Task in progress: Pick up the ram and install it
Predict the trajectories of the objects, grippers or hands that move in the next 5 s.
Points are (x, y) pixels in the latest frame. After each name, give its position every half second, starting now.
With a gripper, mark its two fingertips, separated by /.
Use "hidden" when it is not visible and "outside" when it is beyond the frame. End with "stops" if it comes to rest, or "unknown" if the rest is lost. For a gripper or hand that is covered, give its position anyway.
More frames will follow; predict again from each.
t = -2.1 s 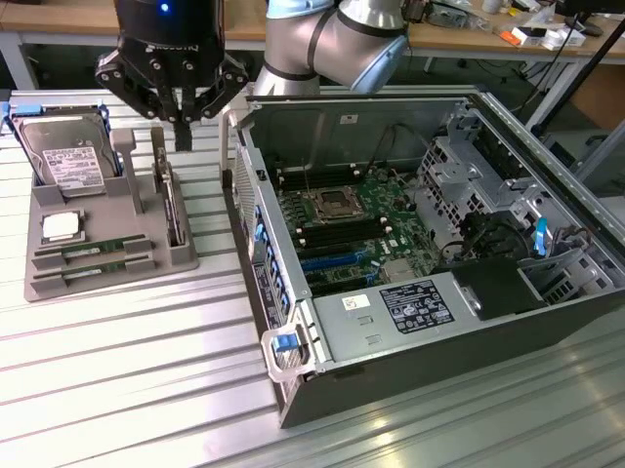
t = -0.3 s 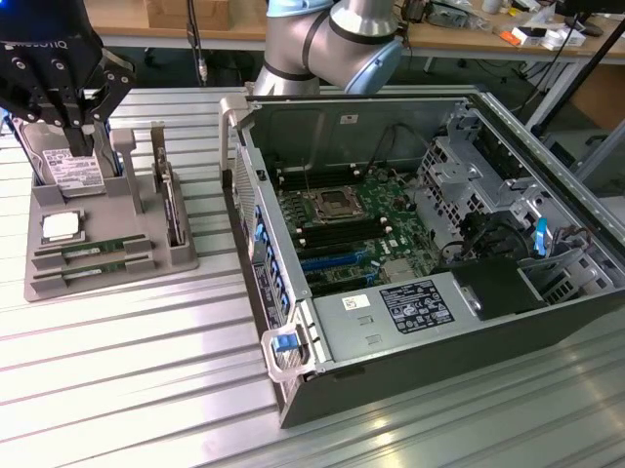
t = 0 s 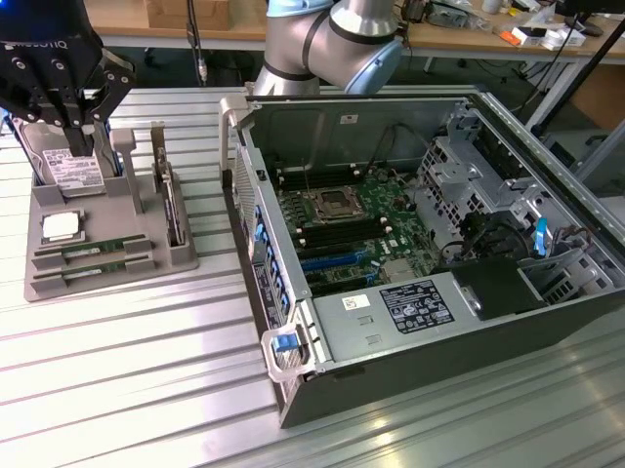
gripper: (88, 150)/(88, 150) (88, 150)/(88, 150) (86, 149)/(85, 149) (83, 149)/(83, 149) (80, 149)/(80, 149) (78, 150)/(78, 150) (75, 151)/(75, 151) (73, 152)/(73, 152) (71, 153)/(71, 153) stops

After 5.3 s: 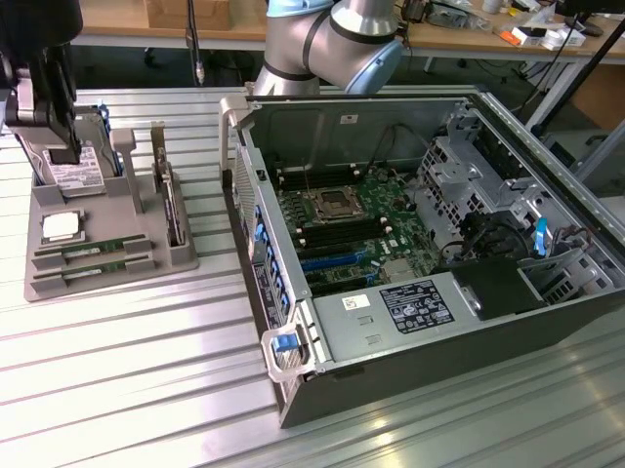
gripper: (68, 155)/(68, 157) (70, 149)/(68, 168) (74, 159)/(72, 178) (79, 171)/(76, 189) (84, 184)/(82, 203) (88, 197)/(87, 215) (91, 209)/(91, 227) (95, 222)/(95, 239) (97, 232)/(97, 250) (99, 244)/(99, 261) (101, 254)/(101, 271)

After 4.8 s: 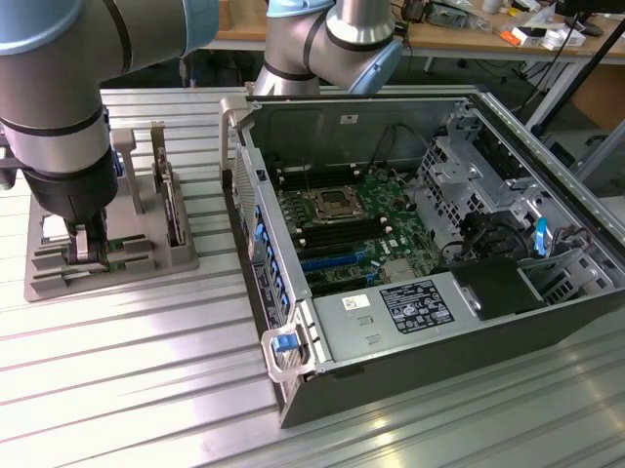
gripper: (100, 251)/(101, 268) (102, 257)/(102, 275) (103, 259)/(104, 277) (101, 258)/(102, 275) (98, 260)/(99, 277) (98, 260)/(99, 277) (98, 262)/(99, 276) (98, 268)/(98, 270) (98, 268)/(98, 270) (97, 264)/(97, 266) (94, 257)/(94, 259)

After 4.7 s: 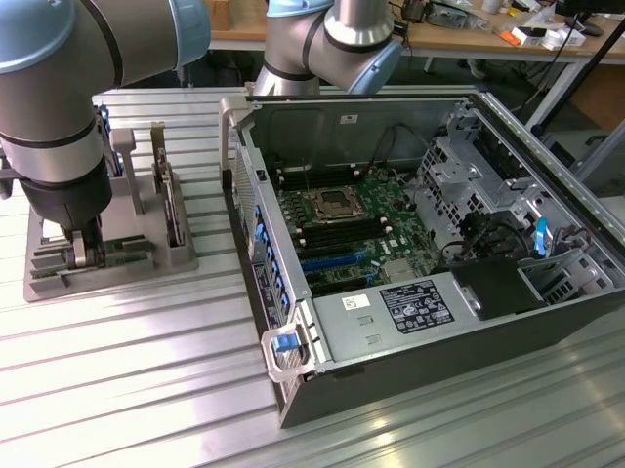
green RAM stick: (90, 263) (86, 256) (82, 249) (77, 241) (71, 229) (65, 217) (58, 205) (61, 195) (78, 186) (95, 178) (111, 170)
gripper: (96, 262)/(96, 264) (93, 255)/(93, 257) (89, 246)/(89, 248) (84, 236)/(84, 238) (79, 223)/(79, 225) (74, 213)/(74, 215) (70, 202)/(70, 204) (64, 189)/(64, 191) (55, 169)/(55, 171) (53, 163)/(53, 166) (76, 162)/(76, 164)

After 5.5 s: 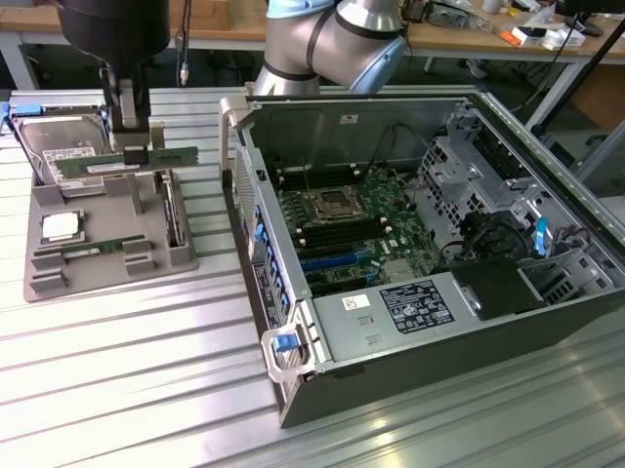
green RAM stick: (128, 162) (164, 159) (192, 157) (223, 155) (266, 152) (309, 149) (347, 147) (363, 146) (375, 145) (386, 144) (397, 143)
gripper: (132, 158)/(132, 160) (173, 155)/(174, 157) (199, 154)/(199, 155) (233, 151)/(233, 153) (276, 148)/(277, 150) (316, 146)/(317, 147) (353, 143)/(354, 145) (380, 141)/(381, 143) (404, 140)/(405, 141) stops

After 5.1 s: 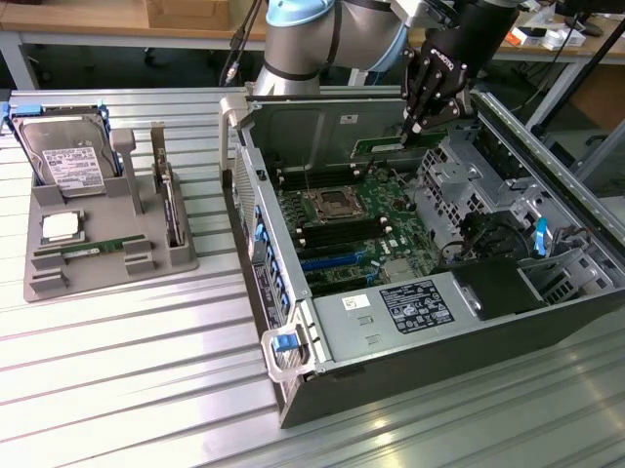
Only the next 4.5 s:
green RAM stick: (399, 143) (395, 152) (390, 160) (386, 168) (380, 178) (372, 188) (365, 199) (361, 205) (358, 212) (355, 215)
gripper: (405, 140)/(406, 141) (406, 140)/(406, 142) (400, 150)/(401, 152) (394, 162)/(395, 163) (384, 176)/(384, 177) (376, 186)/(377, 187) (370, 197)/(371, 198) (364, 205)/(365, 207) (362, 209)/(363, 211) (360, 215)/(360, 216)

